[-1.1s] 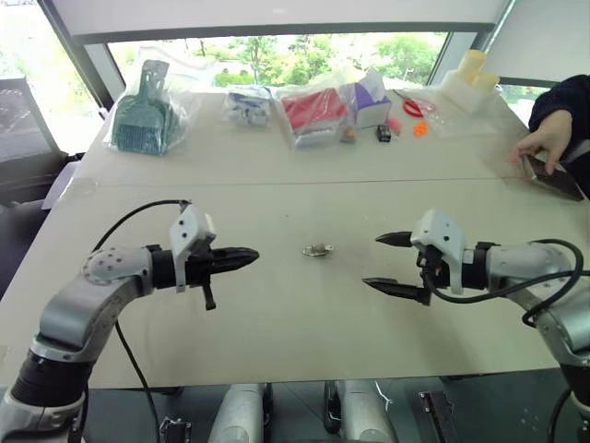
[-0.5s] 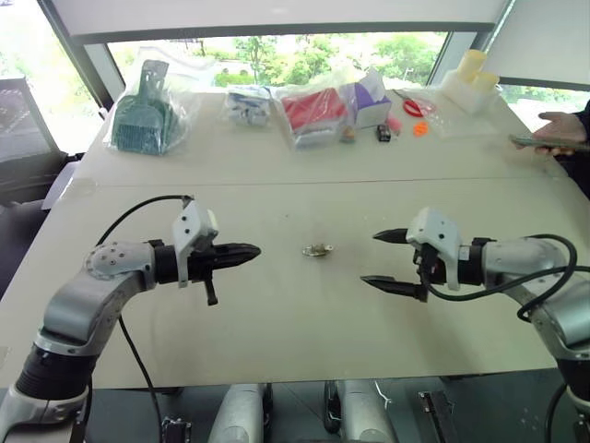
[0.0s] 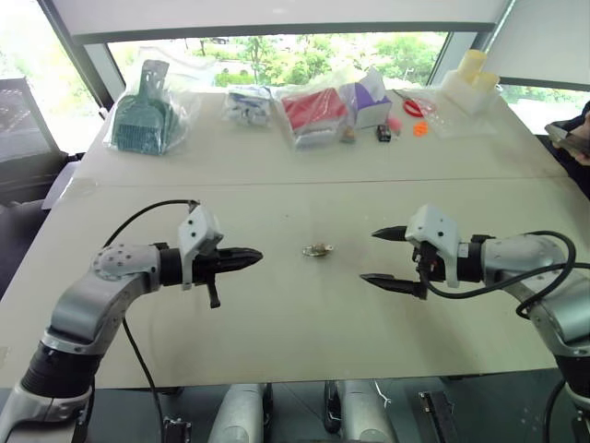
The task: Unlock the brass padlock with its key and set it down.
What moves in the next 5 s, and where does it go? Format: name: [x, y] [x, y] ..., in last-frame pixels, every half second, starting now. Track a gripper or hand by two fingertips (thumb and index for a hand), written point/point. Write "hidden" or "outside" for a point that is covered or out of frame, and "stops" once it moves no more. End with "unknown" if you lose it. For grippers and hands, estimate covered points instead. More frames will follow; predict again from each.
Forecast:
brass padlock with key: [317, 250] [317, 250] [317, 250] [322, 250] [289, 249] [284, 224] [291, 216] [293, 218] [292, 220] stops
left gripper: [263, 254]/[263, 257] [295, 241]/[307, 279] [315, 233]/[325, 268] [327, 241]/[331, 261] [297, 244]/[300, 255] [292, 218]/[294, 230] [301, 209]/[302, 221] [303, 212]/[304, 224] [301, 214]/[302, 226] [294, 213]/[296, 225] [295, 212]/[296, 225]
right gripper: [372, 234]/[359, 276] [371, 232]/[357, 272] [372, 238]/[355, 279] [372, 238]/[355, 279] [360, 220]/[344, 263] [328, 202]/[317, 235] [305, 213]/[304, 217] [306, 217]/[305, 220] [302, 210]/[302, 226] [295, 191]/[296, 231] [289, 211]/[290, 222]
human hand: [571, 135]/[560, 143] [569, 136]/[558, 140] [570, 138]/[559, 143] [583, 143]/[569, 149] [573, 139]/[559, 144] [578, 141]/[562, 146] [573, 142]/[559, 147] stops

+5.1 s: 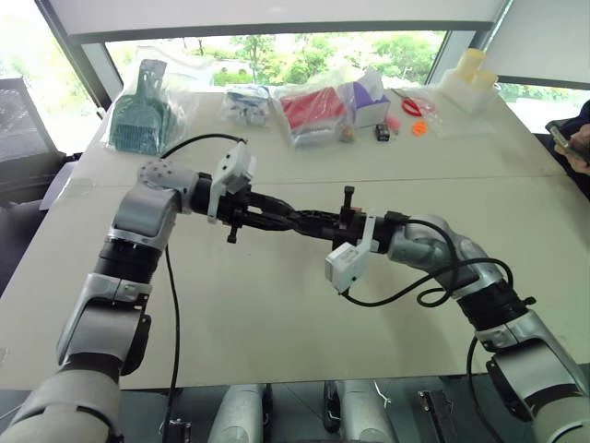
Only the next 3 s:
brass padlock with key: [288, 219] [288, 218] [288, 218] [287, 222] [289, 226] [300, 229] [310, 234]
left gripper: [295, 212]/[296, 225] [288, 215]/[289, 224] [280, 219]/[280, 223] [279, 226]/[279, 227] [272, 227]/[272, 229] [261, 233]/[261, 235] [258, 245]/[258, 246]
right gripper: [288, 215]/[289, 221] [287, 214]/[289, 221] [287, 213]/[289, 222] [285, 216]/[289, 226] [288, 220]/[291, 229] [299, 225]/[302, 233] [309, 231]/[312, 238]

